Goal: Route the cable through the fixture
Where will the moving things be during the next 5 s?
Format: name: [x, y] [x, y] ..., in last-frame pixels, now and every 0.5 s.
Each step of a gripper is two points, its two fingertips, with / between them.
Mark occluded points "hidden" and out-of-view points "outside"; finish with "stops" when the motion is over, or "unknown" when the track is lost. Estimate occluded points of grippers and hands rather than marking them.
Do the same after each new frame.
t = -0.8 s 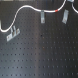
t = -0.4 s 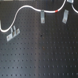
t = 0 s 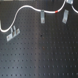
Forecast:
white cable: [37, 10] [38, 10] [38, 10] [39, 10] [39, 10] [40, 10] stops
robot gripper: outside outside outside outside outside [63, 2]/[64, 1] [61, 2]/[63, 2] [60, 3]/[62, 2] [59, 4]/[61, 3] [58, 4]/[60, 3] [57, 3]/[59, 2]

